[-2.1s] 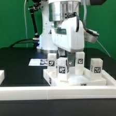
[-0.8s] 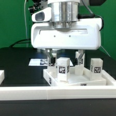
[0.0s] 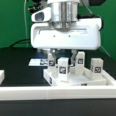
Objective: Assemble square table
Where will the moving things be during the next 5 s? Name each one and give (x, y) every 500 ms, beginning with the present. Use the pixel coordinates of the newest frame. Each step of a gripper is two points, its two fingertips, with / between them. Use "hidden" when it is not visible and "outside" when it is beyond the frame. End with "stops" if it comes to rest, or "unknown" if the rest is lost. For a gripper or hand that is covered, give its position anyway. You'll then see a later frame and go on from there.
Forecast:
white table leg: (64, 70) (65, 70) (66, 71) stops
gripper: (60, 64)/(69, 64) (62, 64)/(69, 65) (65, 63)/(68, 65) (68, 63)/(67, 65) (69, 63)/(66, 66) (64, 62)/(69, 67) (59, 62)/(73, 66) (57, 63)/(75, 65) (57, 64)/(78, 65) (62, 64)/(71, 65) (62, 64)/(71, 65)

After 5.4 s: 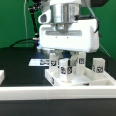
gripper: (63, 64)/(70, 65) (65, 64)/(68, 66) (66, 64)/(67, 66) (69, 64)/(66, 66) (67, 63)/(65, 68) (61, 63)/(70, 67) (58, 64)/(75, 67) (59, 65)/(79, 66) (63, 65)/(72, 66) (63, 65)/(72, 66) (64, 65)/(70, 66)

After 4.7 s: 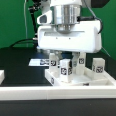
white table leg: (81, 63) (81, 63) (79, 63) (77, 63) stops
gripper: (63, 65)/(71, 66) (65, 65)/(70, 67) (68, 65)/(68, 67) (70, 65)/(68, 67) (67, 62)/(70, 68) (64, 63)/(75, 68) (60, 63)/(78, 67) (57, 64)/(79, 66) (63, 65)/(72, 65) (63, 64)/(72, 66) (64, 65)/(70, 67)

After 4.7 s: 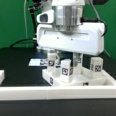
white table leg: (78, 63) (78, 63) (78, 63) (76, 62) (75, 62) stops
gripper: (64, 64)/(72, 66) (65, 65)/(70, 67) (67, 65)/(68, 67) (69, 65)/(68, 67) (71, 64)/(67, 69) (68, 63)/(71, 69) (64, 64)/(75, 68) (62, 64)/(79, 68) (60, 65)/(80, 67) (64, 65)/(73, 66) (64, 65)/(73, 66)

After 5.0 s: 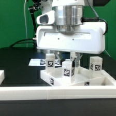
gripper: (64, 65)/(73, 66) (66, 65)/(71, 67) (69, 65)/(70, 67) (70, 65)/(68, 67) (70, 65)/(68, 68) (68, 63)/(70, 69) (64, 63)/(74, 69) (61, 63)/(78, 67) (59, 64)/(80, 67) (62, 65)/(74, 66) (64, 65)/(72, 66)

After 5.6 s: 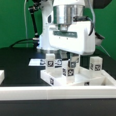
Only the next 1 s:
white square tabletop: (72, 78) (76, 78) (80, 79)
white table leg: (50, 66) (55, 65) (60, 65)
white table leg: (75, 62) (82, 63) (90, 65)
white table leg: (96, 67) (99, 69) (102, 72)
gripper: (66, 65)/(71, 67) (66, 65)/(68, 67) (67, 65)/(67, 67)

